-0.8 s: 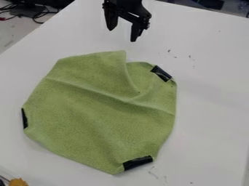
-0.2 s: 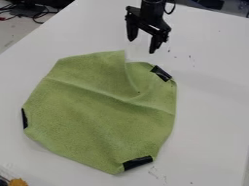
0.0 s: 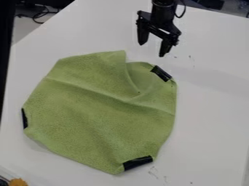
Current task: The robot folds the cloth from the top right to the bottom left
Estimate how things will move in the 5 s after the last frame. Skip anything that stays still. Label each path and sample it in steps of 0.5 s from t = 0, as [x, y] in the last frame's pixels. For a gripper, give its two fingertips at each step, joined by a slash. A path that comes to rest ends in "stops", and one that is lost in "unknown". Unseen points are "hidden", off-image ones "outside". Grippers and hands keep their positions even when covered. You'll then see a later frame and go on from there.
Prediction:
green cloth with black tape: [102, 111] [102, 111] [102, 111] [103, 109] [103, 108] [102, 108] [100, 107] [100, 104] [99, 102] [94, 108] [89, 114]
black robot gripper: [142, 45]/[161, 57] [148, 64]/[169, 75] [152, 70]/[172, 80] [155, 69]/[173, 77] [156, 68]/[172, 76] [157, 70]/[166, 76] [156, 69]/[161, 71] [135, 55]/[140, 57] [114, 40]/[120, 43] [93, 70]/[100, 72] [72, 100]/[80, 101]

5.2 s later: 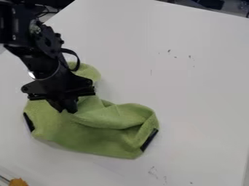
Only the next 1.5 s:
black robot gripper: [64, 111]/[72, 113] [55, 119]/[80, 117] [57, 94]/[86, 100] [66, 79]/[93, 88]

